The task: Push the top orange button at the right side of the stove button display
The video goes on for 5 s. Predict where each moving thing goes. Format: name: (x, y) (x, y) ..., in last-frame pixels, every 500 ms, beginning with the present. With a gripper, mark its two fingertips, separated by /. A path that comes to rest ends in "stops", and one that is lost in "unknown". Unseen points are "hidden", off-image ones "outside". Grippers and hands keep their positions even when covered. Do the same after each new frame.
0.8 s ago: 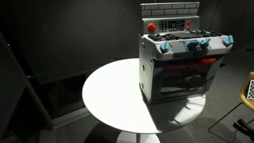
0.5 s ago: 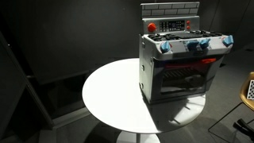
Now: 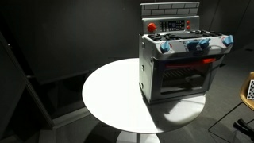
black robot gripper: outside outside outside outside outside (214, 4)/(230, 0) (208, 13)/(225, 9) (202, 19)/(219, 14) (197, 22)/(213, 18) (193, 23)/(208, 20) (191, 23)/(207, 20)

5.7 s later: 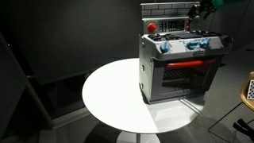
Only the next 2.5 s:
black robot gripper: (189, 22)/(204, 19) (189, 22)/(205, 19) (189, 22)/(205, 19) (191, 22)/(206, 19) (204, 21)/(221, 18) (218, 21)/(236, 18)

